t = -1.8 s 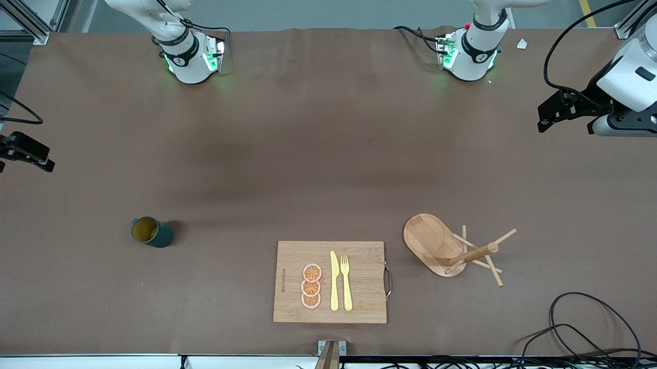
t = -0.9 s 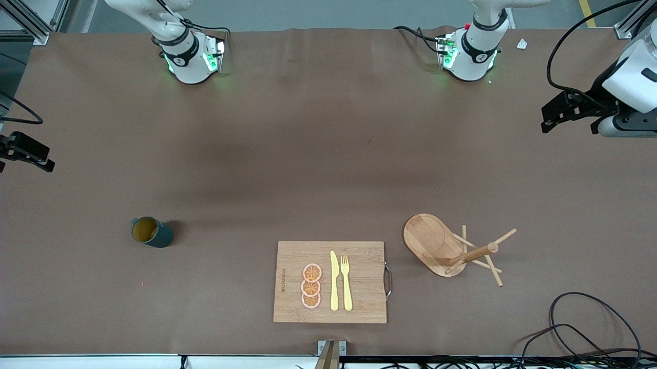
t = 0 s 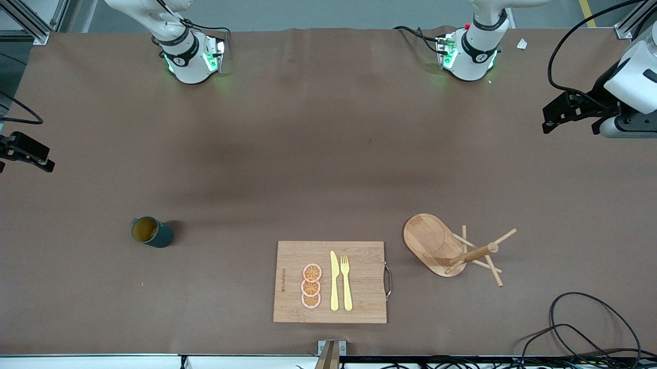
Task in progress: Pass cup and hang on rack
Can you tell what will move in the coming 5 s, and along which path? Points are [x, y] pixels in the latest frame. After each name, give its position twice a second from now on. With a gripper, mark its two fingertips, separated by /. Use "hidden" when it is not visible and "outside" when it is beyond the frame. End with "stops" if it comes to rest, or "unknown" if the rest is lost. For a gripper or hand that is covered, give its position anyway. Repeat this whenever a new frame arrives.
dark teal mug: [152, 232] [152, 232] [152, 232] [152, 232] [152, 232] [151, 237] [175, 234] [267, 215] [351, 193] [381, 198] [382, 198]
robot's left gripper: [546, 130]/[591, 131] [547, 129]/[592, 130] [539, 140]/[583, 141] [536, 142]/[579, 144] [538, 141]/[582, 142] [543, 139]/[588, 140] [547, 136]/[592, 137] [547, 136]/[592, 137] [543, 138]/[587, 138] [522, 147]/[564, 145] [484, 159]/[523, 154]
robot's right gripper: [5, 168]/[50, 168] [40, 195]/[81, 194] [106, 233]/[139, 231] [136, 236]/[164, 235] [152, 234]/[169, 233] [158, 237]/[159, 237] [182, 234]/[183, 234] [274, 214]/[276, 214] [360, 194]/[361, 194] [382, 192]/[385, 193] [360, 197]/[383, 204]

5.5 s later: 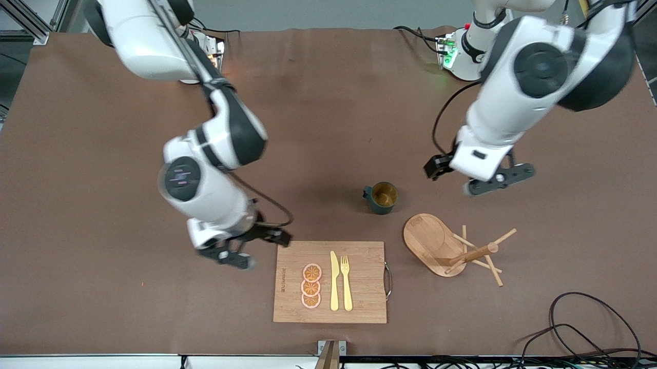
dark teal mug: [382, 198] [382, 198] [382, 198] [383, 198] [384, 199] [384, 200] [387, 201] [401, 203] [413, 205] [424, 207] [432, 212]
robot's left gripper: [434, 177]/[469, 166] [368, 197]/[395, 180] [349, 202]/[369, 183] [364, 206]/[378, 185] [369, 202]/[378, 188] [369, 199]/[375, 190] [370, 199]/[373, 194] [387, 197]/[391, 191] [393, 188]/[397, 182] [418, 199]/[421, 192] [437, 204]/[440, 198]
robot's right gripper: [254, 234]/[284, 243] [126, 246]/[161, 252] [54, 213]/[92, 215] [51, 183]/[91, 183] [33, 180]/[74, 182] [29, 180]/[71, 181] [27, 177]/[68, 179] stops

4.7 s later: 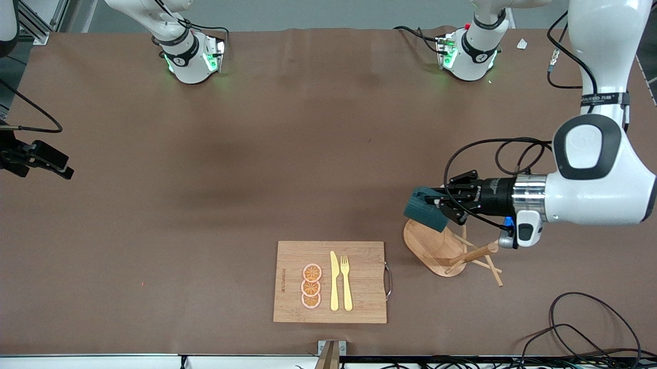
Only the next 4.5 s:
dark teal mug: [428, 209] [436, 215] [445, 223] [454, 231] [457, 237] stops
robot's left gripper: [426, 199]/[429, 193] [436, 206]/[438, 199] [449, 215]/[450, 208] [456, 224]/[457, 217] [462, 231]/[463, 224] [472, 246]/[472, 219] [488, 221]/[497, 195] [503, 194]/[532, 176] [533, 149]/[577, 144] [525, 113]/[570, 111]

